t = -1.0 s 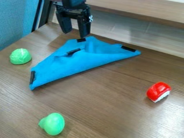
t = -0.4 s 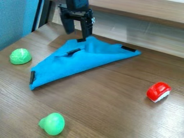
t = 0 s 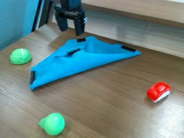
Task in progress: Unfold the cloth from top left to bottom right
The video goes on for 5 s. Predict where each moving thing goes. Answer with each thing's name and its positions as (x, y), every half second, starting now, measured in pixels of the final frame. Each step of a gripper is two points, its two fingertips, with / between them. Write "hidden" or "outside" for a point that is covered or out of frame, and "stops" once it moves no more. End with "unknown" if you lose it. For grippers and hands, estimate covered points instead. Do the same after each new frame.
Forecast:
black robot gripper: (64, 31)/(79, 35) (60, 34)/(75, 39) (58, 39)/(72, 44) (63, 45)/(76, 51) (64, 48)/(78, 54) (69, 52)/(74, 54) (71, 50)/(74, 51) (75, 41)/(78, 42) (85, 41)/(88, 42) (99, 43)/(102, 44) (101, 51)/(105, 53)

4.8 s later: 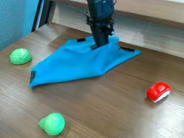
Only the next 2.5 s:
blue cloth: (82, 60) (81, 63) (80, 65) (80, 68) (81, 71) (81, 74)
black robot gripper: (100, 45)/(104, 46) (102, 61)/(106, 62) (104, 76)/(108, 77) (107, 91)/(111, 92) (102, 104)/(107, 105) (97, 114)/(101, 115)

